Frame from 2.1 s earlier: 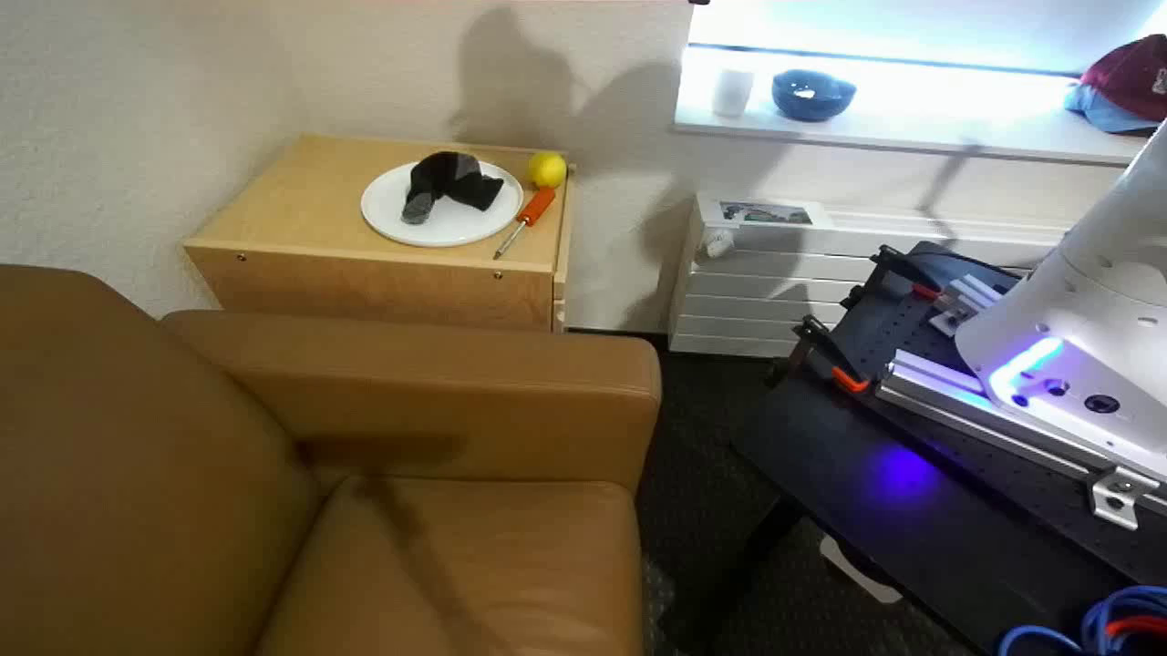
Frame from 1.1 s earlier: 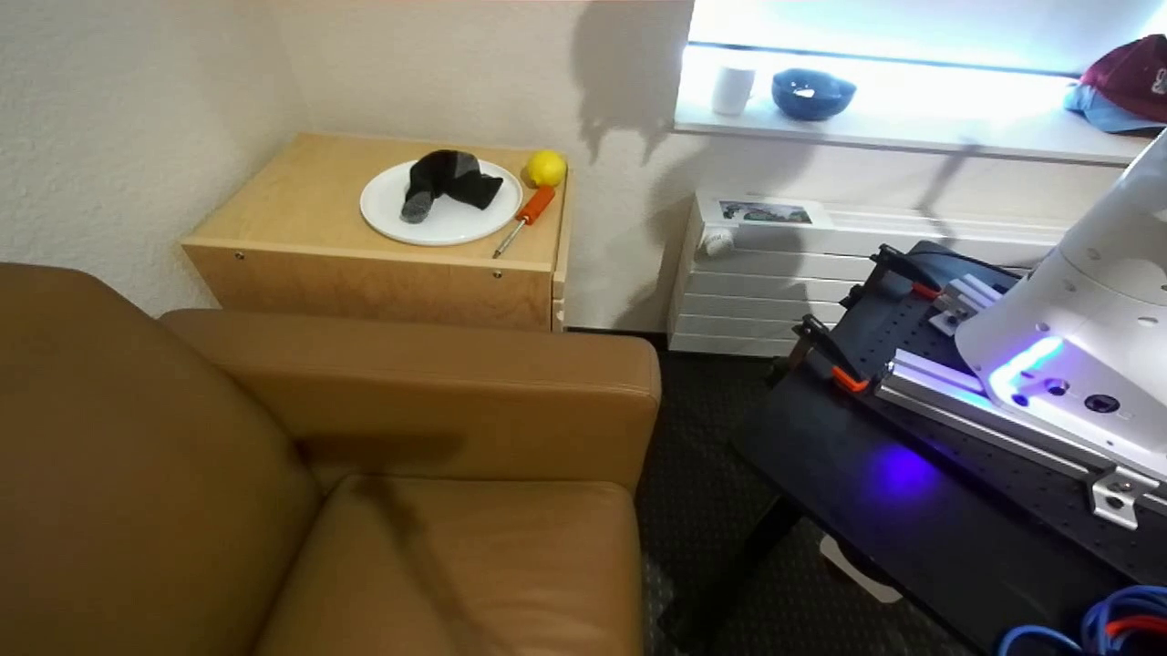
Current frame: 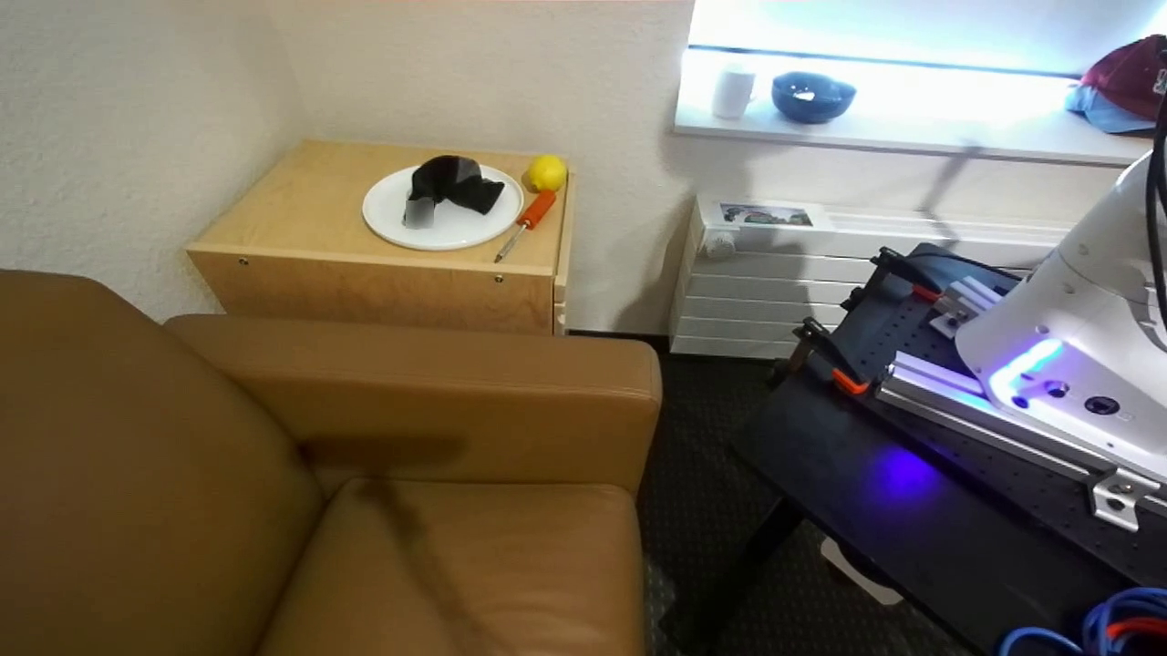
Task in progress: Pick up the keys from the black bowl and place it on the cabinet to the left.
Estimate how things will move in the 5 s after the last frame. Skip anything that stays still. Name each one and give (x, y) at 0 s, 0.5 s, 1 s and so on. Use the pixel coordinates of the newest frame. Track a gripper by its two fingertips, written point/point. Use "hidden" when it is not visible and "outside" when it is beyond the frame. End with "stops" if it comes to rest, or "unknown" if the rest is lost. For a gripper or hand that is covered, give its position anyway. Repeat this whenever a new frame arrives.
gripper: outside outside (857, 23)/(829, 6) (840, 45)/(824, 23) (819, 74)/(820, 55) (818, 84)/(827, 72) (815, 88)/(825, 75) (795, 99)/(809, 86) (791, 96)/(809, 86) (796, 103)/(815, 97) (793, 104)/(810, 98)

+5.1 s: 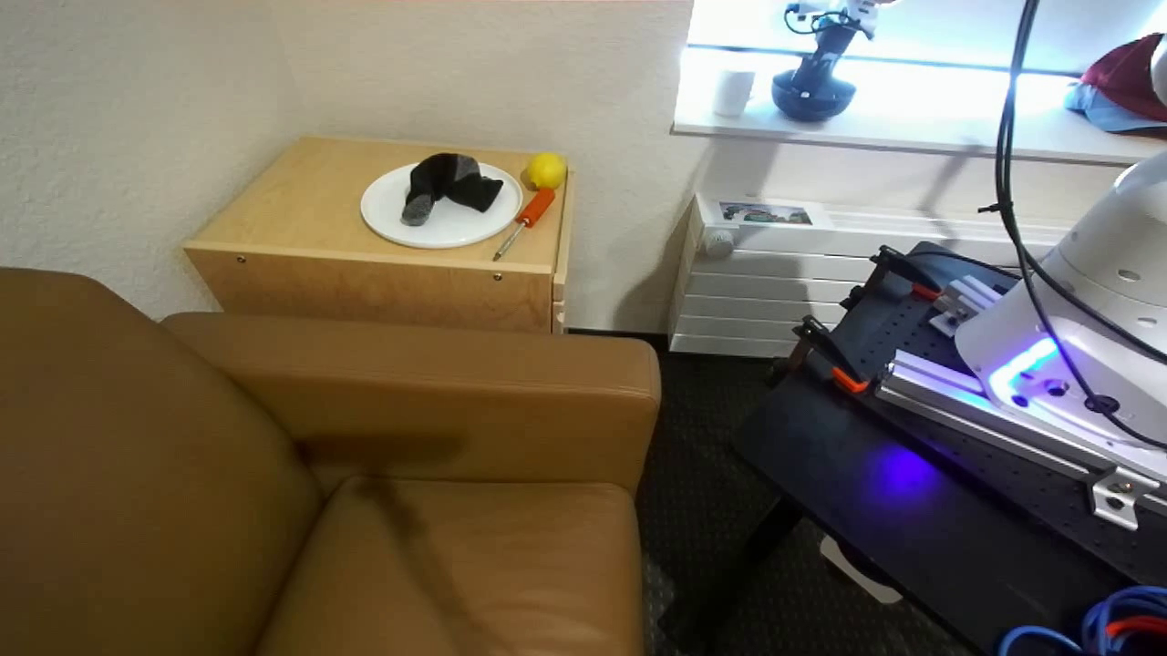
keys: (806, 95) (803, 90) (816, 69) (834, 43) (866, 22) (869, 22) (850, 35) (794, 32) (771, 27) (655, 40) (610, 42)
gripper: (791, 105)/(806, 100) (794, 103)/(799, 101) (796, 99)/(798, 98) (826, 53)/(826, 52) (878, 13)/(876, 11) (876, 22)/(872, 21) (851, 35)/(846, 34) (788, 28)/(782, 27) (779, 27)/(773, 26) (655, 40)/(648, 38) (624, 42)/(618, 40)

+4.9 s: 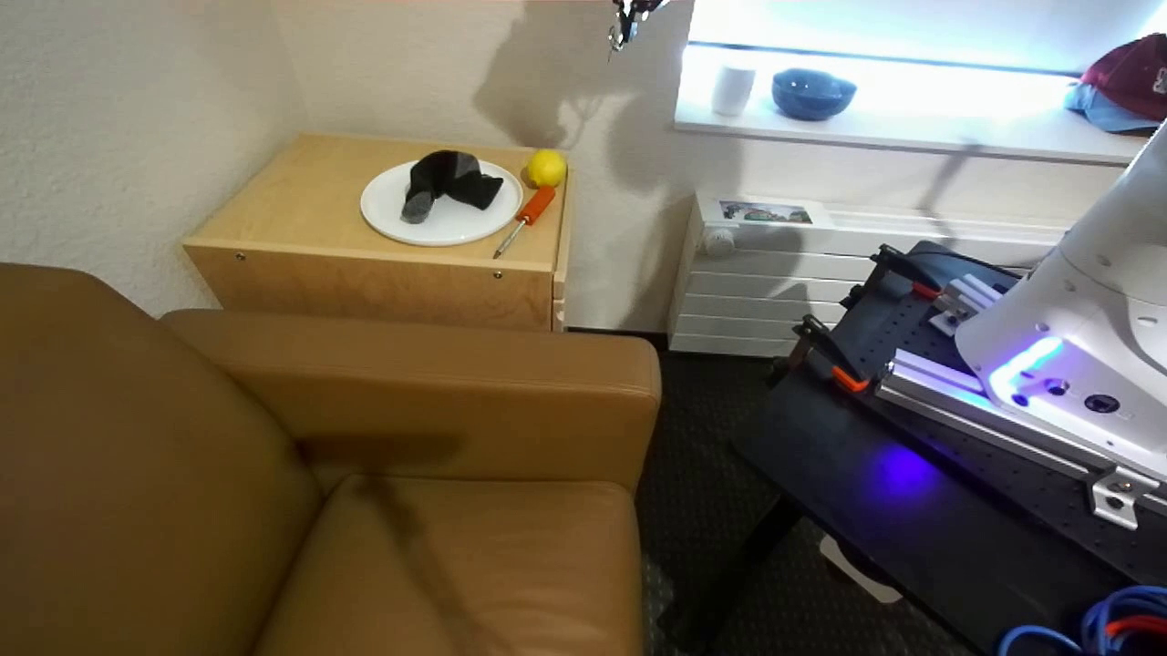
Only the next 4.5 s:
keys: (618, 40) (555, 55) (537, 72) (524, 90) (521, 104) (524, 123) (524, 148) (514, 155) stops
gripper: (624, 41)/(618, 39) (560, 54)/(555, 50) (529, 73)/(525, 69) (521, 91)/(519, 87) (519, 110)/(517, 106) (528, 129)/(527, 125) (525, 152)/(523, 148) (514, 152)/(512, 148) (504, 147)/(494, 125) (486, 96)/(470, 63)

